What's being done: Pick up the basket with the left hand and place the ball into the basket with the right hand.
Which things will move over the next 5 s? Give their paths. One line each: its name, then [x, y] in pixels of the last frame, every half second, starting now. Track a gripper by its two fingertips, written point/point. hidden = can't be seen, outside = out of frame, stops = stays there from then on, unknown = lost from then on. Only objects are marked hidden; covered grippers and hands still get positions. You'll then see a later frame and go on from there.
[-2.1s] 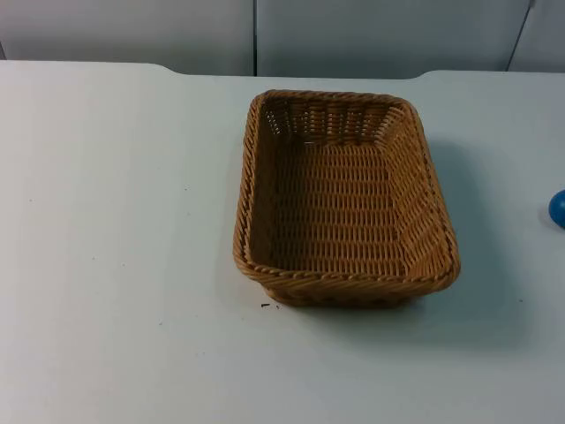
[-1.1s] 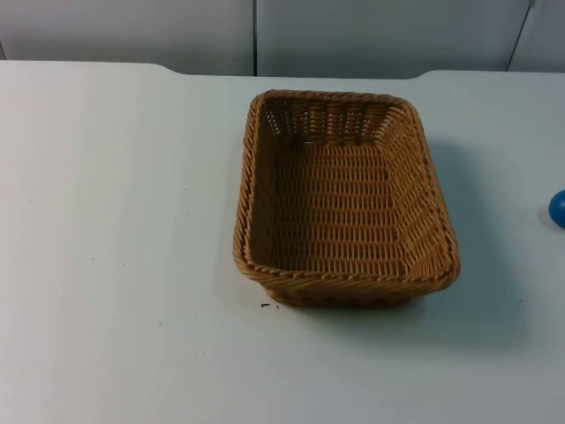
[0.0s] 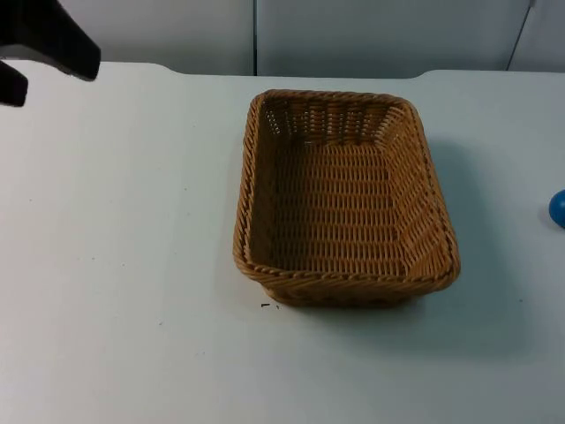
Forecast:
brown wicker basket: [344, 198] [344, 198] [344, 198] [344, 198] [335, 198] [332, 185] [264, 122] [201, 208] [207, 199] [212, 191] [213, 186]
left gripper: [23, 95]/[94, 71] [129, 121]/[188, 98] [195, 160]/[249, 143] [228, 196]/[281, 183] [263, 204]/[277, 201] [255, 192]/[268, 187] [179, 125]/[194, 119] [117, 212]/[133, 208] [122, 206]/[138, 201] [127, 200]/[144, 194] [127, 197]/[144, 191]

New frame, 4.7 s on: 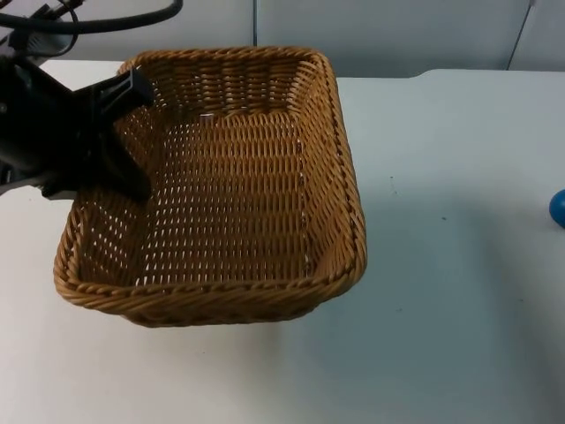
blue ball: [563, 209] [563, 209] [563, 191] [562, 97] [559, 3] hidden hidden hidden hidden hidden hidden
right gripper: outside outside [543, 192]/[563, 202] [536, 103]/[563, 110] [528, 14]/[563, 18] [330, 71]/[346, 58] [212, 157]/[208, 147] [205, 163]/[197, 152] [208, 161]/[200, 151] [211, 160]/[203, 151] [215, 159]/[207, 150]

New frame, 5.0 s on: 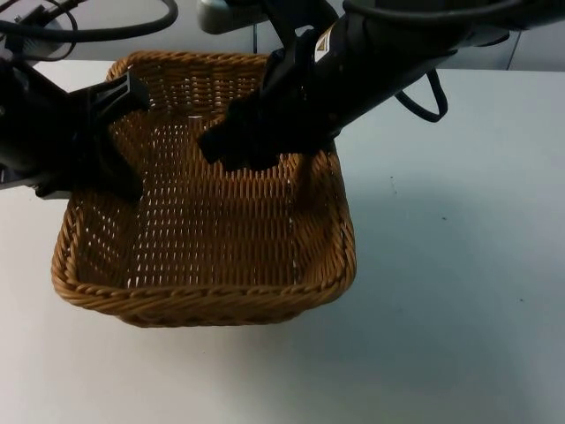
brown wicker basket: [206, 190] [207, 191] [207, 193] [206, 192] [205, 190] [200, 205] [192, 234] [187, 240] [185, 240] stops
blue ball: hidden hidden [262, 165] [278, 161] [276, 158] [266, 175] [253, 207] [249, 213] [246, 212] stops
left gripper: [121, 199]/[138, 193] [121, 200]/[138, 195] [122, 201]/[139, 196] [122, 200]/[139, 196] [121, 198]/[138, 194] [116, 213]/[133, 208] [111, 242]/[127, 237] [108, 250]/[124, 246] [107, 252]/[122, 248] [105, 254]/[121, 250] [79, 235]/[145, 215]
right gripper: [215, 159]/[207, 150] [209, 167]/[210, 143] [208, 171]/[214, 136] [232, 144]/[238, 115] [264, 93]/[272, 76] [280, 59]/[274, 43] [282, 58]/[273, 42] [281, 57]/[272, 41] [281, 56]/[272, 40] [280, 55]/[271, 39] [278, 49]/[269, 33]

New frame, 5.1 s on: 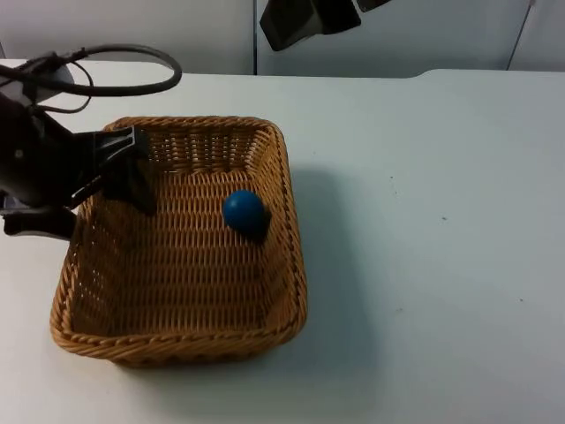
blue ball: [243, 211] [232, 215] [206, 211] [227, 212] [228, 213] [220, 213] stops
left gripper: [74, 231]/[151, 207] [68, 161]/[145, 140] [39, 73]/[121, 50] outside outside outside outside outside outside outside outside

